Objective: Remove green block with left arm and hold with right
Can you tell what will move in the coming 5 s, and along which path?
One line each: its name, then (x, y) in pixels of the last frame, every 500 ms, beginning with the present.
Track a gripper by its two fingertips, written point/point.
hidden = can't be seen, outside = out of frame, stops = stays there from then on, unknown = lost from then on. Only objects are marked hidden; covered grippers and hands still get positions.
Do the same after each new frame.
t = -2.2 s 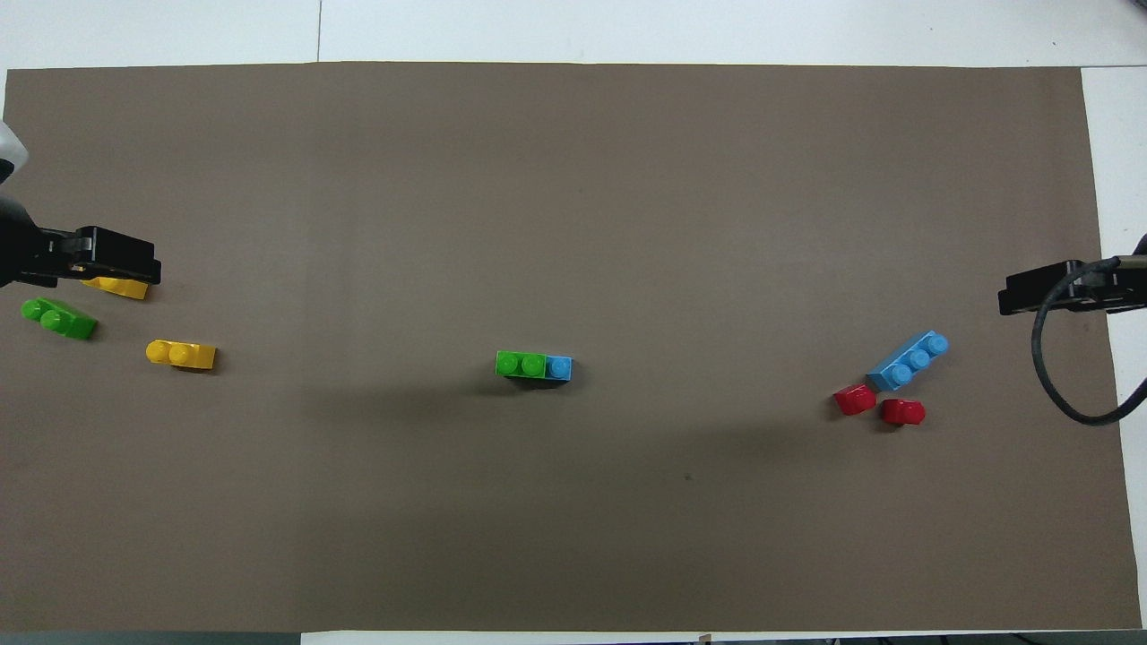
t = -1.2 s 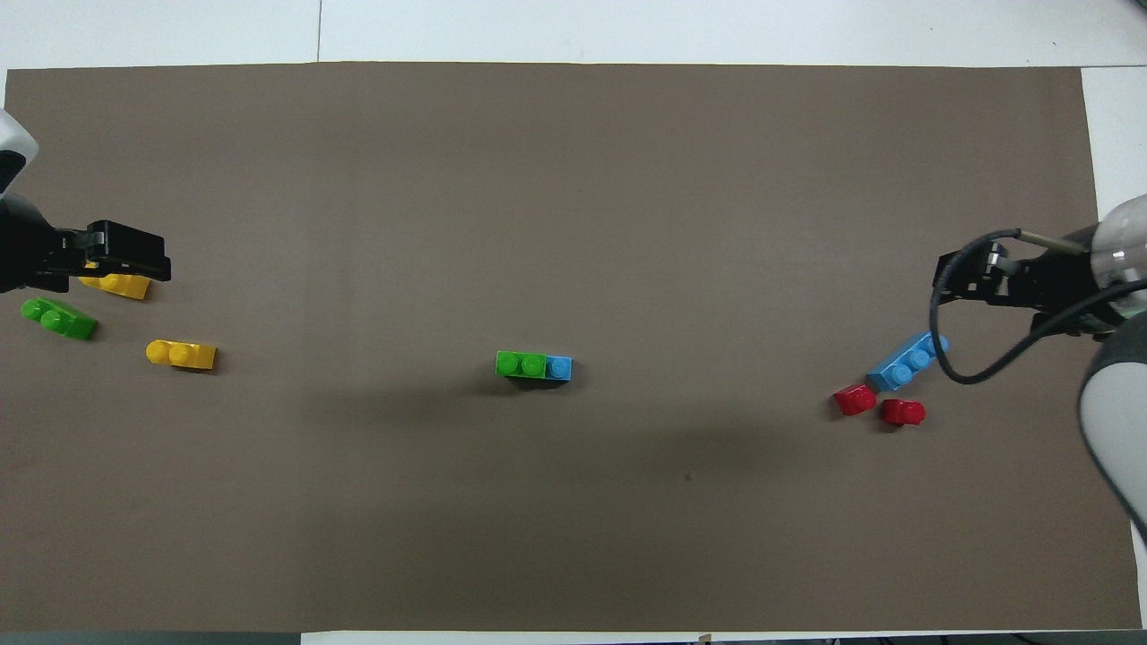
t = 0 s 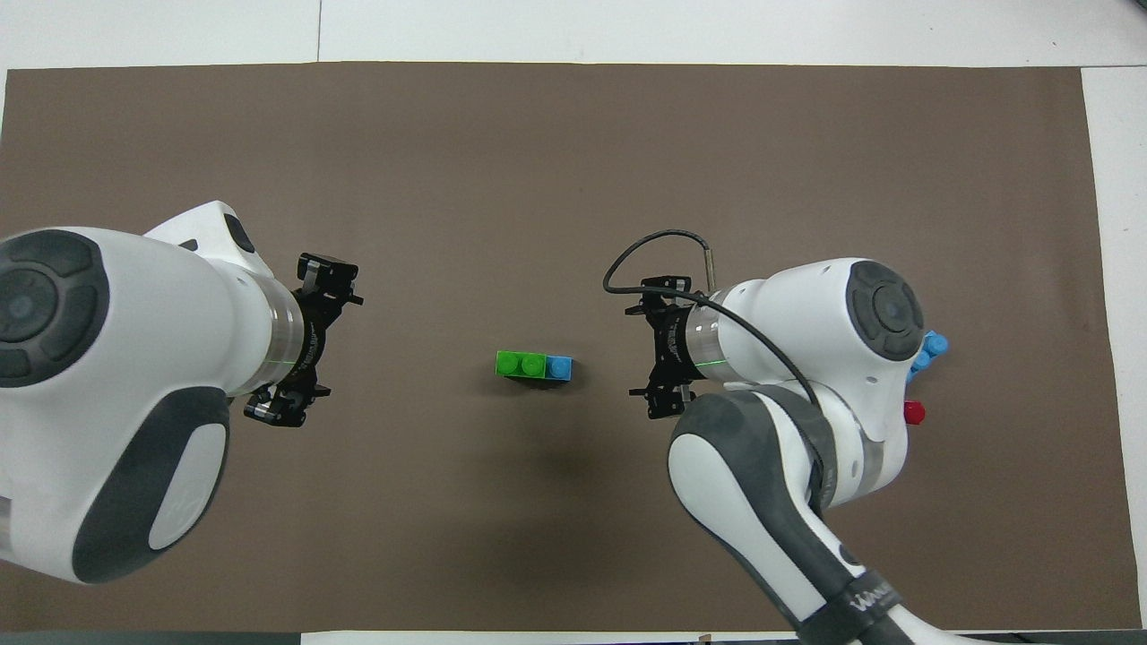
green block: (522, 366) (522, 366) (522, 366) (522, 366) (520, 370) (520, 373) (520, 374) (520, 371) (511, 364) (457, 356) (321, 336)
long blue block: (536, 369) (536, 369) (536, 369) (536, 369) (535, 373) (534, 374) (534, 376) (534, 373) (534, 369) (542, 360) (681, 305)
robot's left gripper: (348, 298)/(318, 381) (424, 329)/(418, 409) (477, 331)/(480, 404) (490, 329)/(498, 398) (493, 324)/(502, 391) (495, 322)/(505, 389) (502, 331)/(511, 397) (510, 353)/(511, 378) (508, 350)/(509, 375) (455, 342)/(456, 369) (298, 308)/(293, 336)
robot's right gripper: (638, 388)/(633, 315) (589, 399)/(586, 332) (570, 400)/(571, 336) (561, 403)/(562, 340) (558, 386)/(558, 357) (557, 383)/(557, 360) (556, 384)/(556, 361) (557, 380)/(558, 357) (556, 377)/(557, 354) (557, 377)/(557, 353) (717, 298)/(712, 273)

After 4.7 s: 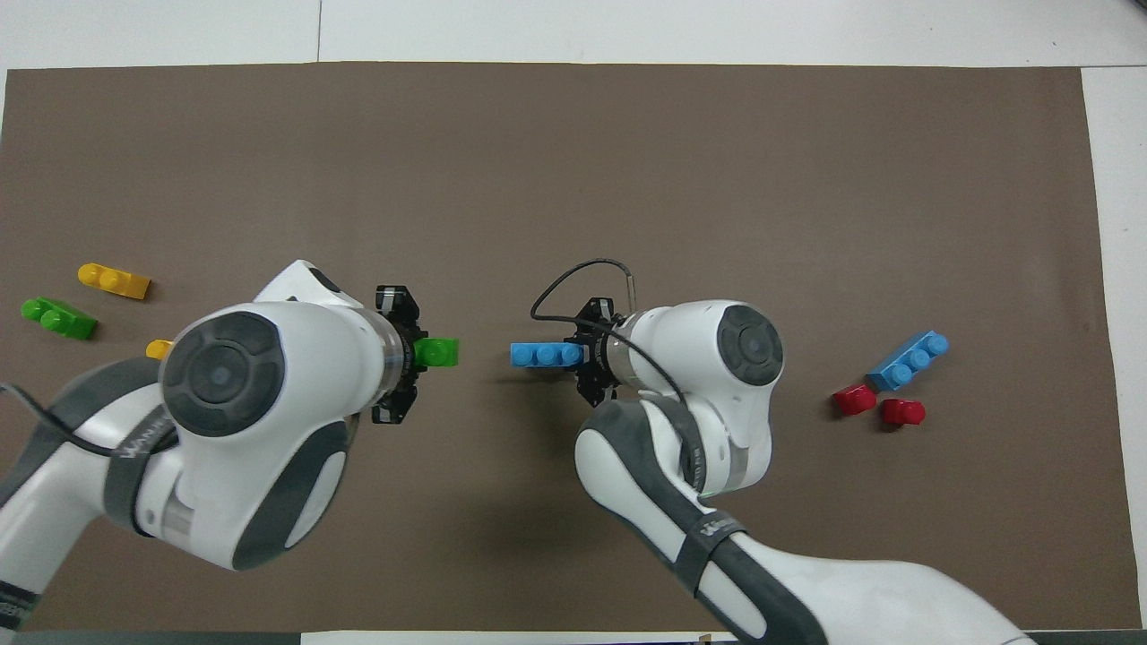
green block: (430, 353) (274, 328) (213, 314) (214, 288) (229, 282) stops
long blue block: (547, 355) (739, 283) (844, 288) (849, 299) stops
robot's left gripper: (412, 333)/(412, 361) (262, 302)/(254, 331) (211, 292)/(199, 317) (210, 265)/(199, 288) (226, 262)/(215, 283) (226, 258)/(217, 279) (217, 217)/(186, 273) (191, 213)/(136, 260) (153, 219)/(72, 250) (101, 297)/(0, 308) (86, 305)/outside
robot's right gripper: (574, 365)/(573, 341) (769, 287)/(765, 262) (860, 295)/(855, 271) (868, 306)/(863, 283) (867, 320)/(858, 277) (888, 312)/(862, 250) (976, 316)/(916, 260) (1065, 295)/(971, 273) (1072, 283)/(974, 274) (1094, 277)/(993, 276) (1093, 281)/(992, 280)

